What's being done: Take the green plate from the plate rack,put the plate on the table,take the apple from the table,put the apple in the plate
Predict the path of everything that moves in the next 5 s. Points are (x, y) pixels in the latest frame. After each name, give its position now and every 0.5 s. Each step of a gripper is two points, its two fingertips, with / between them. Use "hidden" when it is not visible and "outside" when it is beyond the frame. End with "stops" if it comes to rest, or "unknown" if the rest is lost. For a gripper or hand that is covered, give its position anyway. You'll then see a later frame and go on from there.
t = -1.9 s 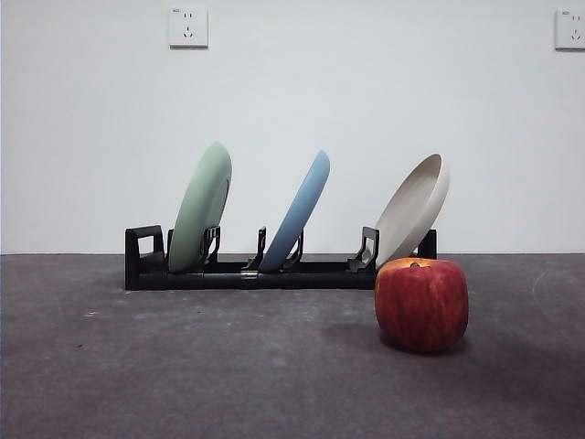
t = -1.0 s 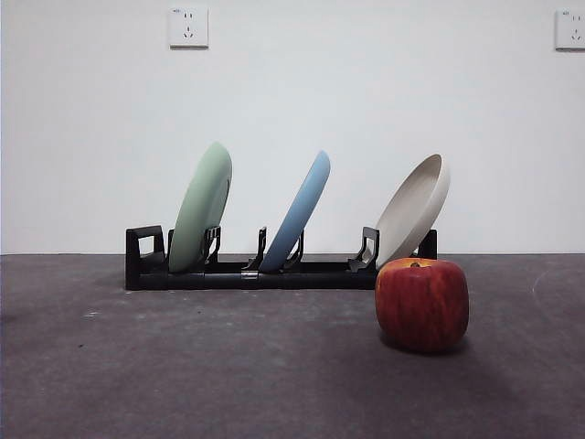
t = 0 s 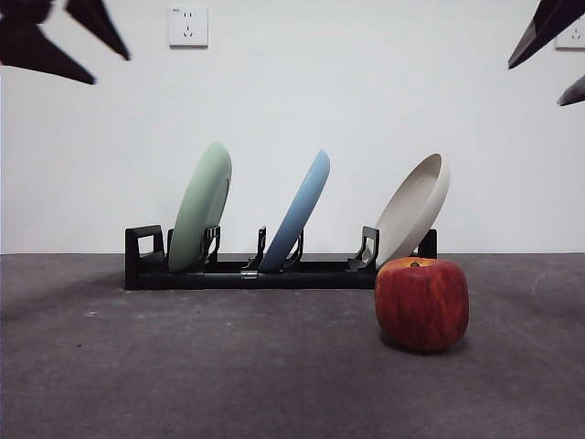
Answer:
green plate: (200, 207) (200, 207) (200, 207) (194, 113) (179, 48) (187, 179) (211, 315) (212, 322) stops
red apple: (421, 305) (421, 305) (421, 305) (421, 305) (421, 305) (421, 305) (421, 305) (421, 305) (421, 305) (419, 302) (333, 203)
left gripper: (95, 82)/(129, 59) (157, 133)/(189, 115) (201, 160)/(221, 153) (205, 58)/(222, 57) outside (256, 262)/(263, 267) (277, 323)/(283, 330) (248, 94)/(308, 95) outside outside outside
right gripper: (509, 68)/(558, 104) (510, 69)/(559, 105) (510, 69)/(559, 105) (509, 69)/(558, 105) (508, 69)/(558, 105) (509, 70)/(559, 106) (510, 70)/(559, 107) (447, 57)/(523, 119) (356, 232)/(432, 231) (364, 331)/(450, 311) (282, 222)/(360, 216)

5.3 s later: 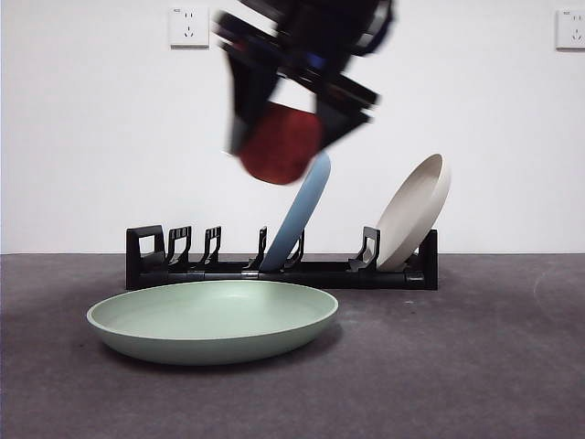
red apple: (280, 143) (227, 264) (227, 291) (220, 291) stops
left gripper: outside outside outside outside outside outside outside (133, 49)/(140, 41) (75, 100)/(81, 91) (31, 120)/(37, 110) (8, 102)/(15, 92)
right gripper: (232, 155)/(305, 158) (179, 288)/(259, 275) (178, 315)/(262, 299) (168, 313)/(262, 304) (174, 181)/(267, 199) outside outside outside (476, 92)/(481, 100) (466, 175)/(469, 183) (467, 175)/(470, 183)

